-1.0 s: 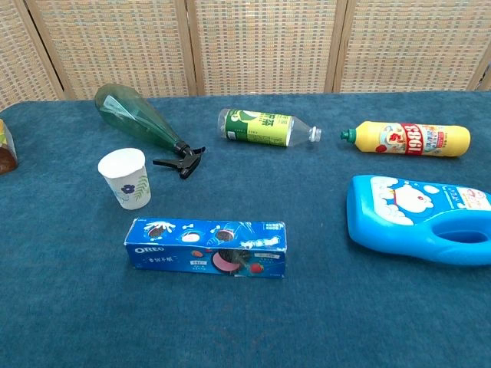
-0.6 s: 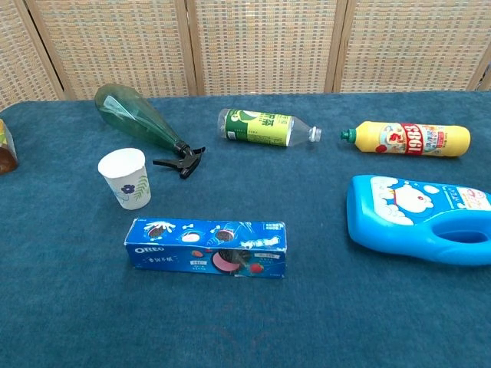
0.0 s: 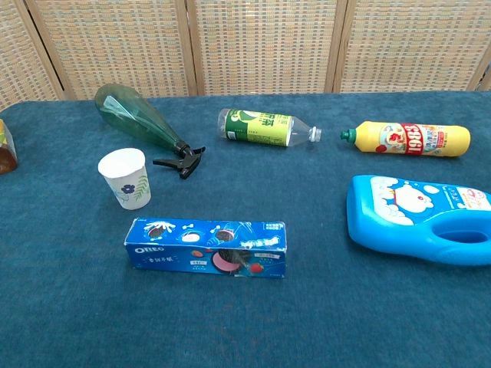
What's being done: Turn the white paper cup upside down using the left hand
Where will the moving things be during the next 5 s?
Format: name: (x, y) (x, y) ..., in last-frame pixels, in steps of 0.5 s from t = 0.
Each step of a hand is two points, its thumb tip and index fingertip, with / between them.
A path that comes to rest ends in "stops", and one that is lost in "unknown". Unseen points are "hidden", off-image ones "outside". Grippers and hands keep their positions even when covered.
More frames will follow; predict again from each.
white paper cup: (127, 179) (127, 179) (127, 179) (127, 179) (129, 177) (137, 174) (129, 188) (105, 201) stops
robot hand: outside outside (68, 172)/(100, 111) (113, 190)/(142, 139) (116, 186)/(136, 150) (125, 184)/(137, 147) (118, 205)/(129, 167) (97, 221)/(109, 178) (93, 207)/(107, 150) (106, 209)/(122, 165) (120, 218)/(131, 184)

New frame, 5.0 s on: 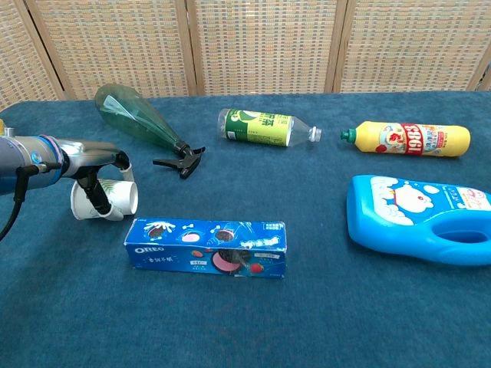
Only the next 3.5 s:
white paper cup: (103, 199) (106, 192) (120, 173) (112, 184) (106, 195) (94, 201) stops
robot hand: (120, 218)/(131, 184) (126, 207)/(139, 176) (142, 176)/(146, 146) (127, 184)/(132, 155) (117, 196)/(124, 163) (95, 197)/(99, 149) (50, 181)/(48, 110) (1, 177)/(3, 95)

